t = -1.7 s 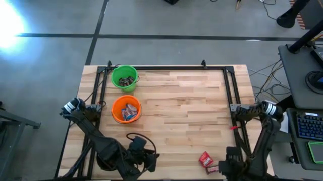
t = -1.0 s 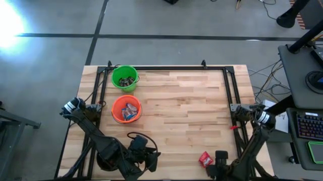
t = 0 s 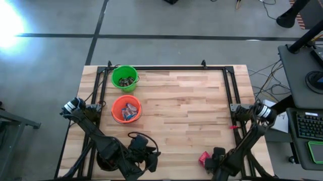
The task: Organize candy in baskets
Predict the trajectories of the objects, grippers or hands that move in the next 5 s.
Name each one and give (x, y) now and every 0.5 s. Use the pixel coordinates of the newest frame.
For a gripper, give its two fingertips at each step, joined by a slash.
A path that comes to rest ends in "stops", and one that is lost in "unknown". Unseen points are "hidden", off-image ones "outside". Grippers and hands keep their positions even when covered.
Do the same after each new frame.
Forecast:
brown candy bar: (212, 169) hidden hidden (198, 169) (188, 156) (185, 148) (183, 144) (182, 143) stops
robot's left gripper: (157, 149)/(161, 153) (157, 149)/(161, 152) (158, 151)/(162, 154) (169, 158)/(172, 163) (171, 155)/(174, 161) (176, 146)/(179, 151) (177, 142)/(181, 147) (179, 140)/(183, 144) (180, 138)/(183, 143) (181, 140)/(183, 141) (182, 140)/(182, 140)
robot's right gripper: (216, 170)/(216, 163) (217, 167)/(217, 166) (217, 175)/(217, 173) (203, 174)/(203, 172) (191, 158)/(191, 156) (188, 149)/(189, 147) (186, 145)/(186, 143) (185, 144)/(185, 142) stops

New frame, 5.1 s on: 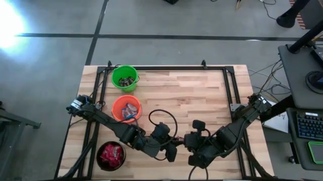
brown candy bar: (181, 141) (181, 140) (167, 126) (153, 112) (144, 103) hidden hidden hidden (129, 82) hidden hidden
robot's left gripper: (182, 140)/(182, 140) (181, 140)/(181, 140) (175, 136)/(175, 137) (155, 116)/(156, 116) (133, 102)/(134, 102) (127, 100)/(127, 101) (124, 104)/(124, 104) (119, 87)/(119, 88) (114, 75)/(114, 75) (118, 71)/(118, 71) (119, 67)/(121, 68)
robot's right gripper: (184, 142)/(184, 140) (184, 144)/(185, 136) (192, 142)/(194, 132) (199, 141)/(200, 131) (198, 118)/(201, 109) (200, 107)/(204, 99) (200, 101)/(204, 94) (195, 95)/(201, 89) (195, 92)/(201, 86) (197, 87)/(203, 82) (197, 90)/(203, 84)

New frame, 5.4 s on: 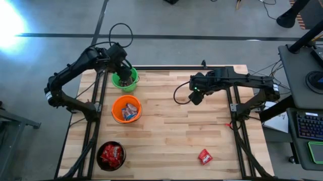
robot's left gripper: (119, 67)/(123, 70) (128, 77)/(131, 80) (144, 86)/(146, 89) (155, 112)/(158, 116) (156, 120)/(158, 124) (156, 122)/(158, 126) (156, 122)/(158, 126) (160, 122)/(162, 126) stops
robot's right gripper: (197, 93)/(203, 88) (202, 115)/(208, 110) (211, 137)/(216, 130) (220, 151)/(224, 143) (211, 148)/(217, 141) (213, 166)/(213, 157) (211, 163)/(209, 154) (210, 165)/(207, 156) (207, 163)/(204, 155) (205, 161)/(204, 156) (205, 158)/(205, 158)

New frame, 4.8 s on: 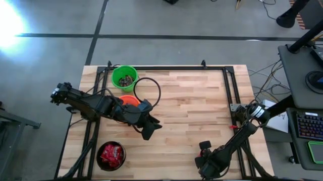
red candy packet: (205, 156) (206, 151) (205, 147) (197, 143) (190, 137) (187, 131) (184, 124) (180, 116) (178, 111) stops
robot's left gripper: (160, 122)/(162, 126) (159, 124)/(161, 128) (157, 125)/(159, 129) (158, 125)/(159, 130) (160, 125)/(161, 130) (163, 121)/(164, 127) (165, 120)/(166, 124) (166, 113)/(168, 117) (168, 109)/(171, 114) (174, 111)/(178, 116) (175, 107)/(179, 112)
robot's right gripper: (204, 158)/(204, 158) (208, 156)/(208, 155) (208, 151)/(208, 151) (197, 147)/(197, 146) (188, 141)/(188, 141) (181, 138)/(181, 137) (184, 128)/(184, 128) (181, 119)/(181, 119) (179, 114)/(179, 114) stops

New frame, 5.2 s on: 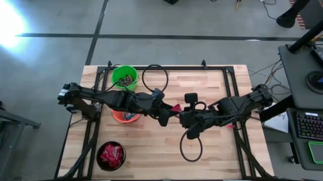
red candy packet: (177, 111) (177, 111) (177, 111) (176, 112) (165, 109) (153, 107) (133, 117) (119, 142) (113, 149) (109, 150) (109, 152)
robot's left gripper: (175, 108)/(178, 112) (177, 111)/(177, 111) (177, 112)/(177, 112) (176, 112)/(176, 112) (172, 110)/(172, 110) (154, 104)/(154, 104) (136, 114)/(136, 114) (122, 137)/(122, 137) (109, 148)/(109, 148) (102, 150)/(102, 150) (102, 151)/(104, 153)
robot's right gripper: (178, 114)/(178, 114) (178, 113)/(178, 112) (178, 112)/(178, 110) (178, 113)/(178, 107) (179, 114)/(179, 106) (185, 116)/(185, 108) (187, 120)/(188, 112) (187, 121)/(189, 114) (188, 124)/(191, 117) (190, 126)/(193, 119) (190, 126)/(193, 119)

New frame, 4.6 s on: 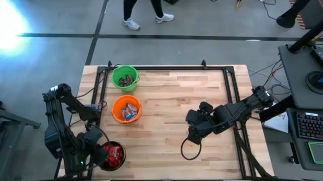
robot's left gripper: (102, 150)/(103, 151) (102, 151)/(104, 154) (107, 150)/(110, 154) (113, 156)/(111, 164) (118, 147)/(117, 155) (114, 136)/(112, 144) (108, 123)/(106, 131) (108, 114)/(106, 121) (108, 117)/(105, 123) (93, 133)/(86, 138) (85, 139)/(78, 143)
robot's right gripper: (190, 126)/(193, 119) (190, 126)/(193, 119) (191, 128)/(193, 121) (200, 144)/(202, 138) (193, 141)/(193, 133) (196, 131)/(197, 124) (199, 129)/(199, 122) (202, 126)/(201, 119) (206, 122)/(205, 115) (205, 124)/(203, 117) (203, 126)/(200, 119)

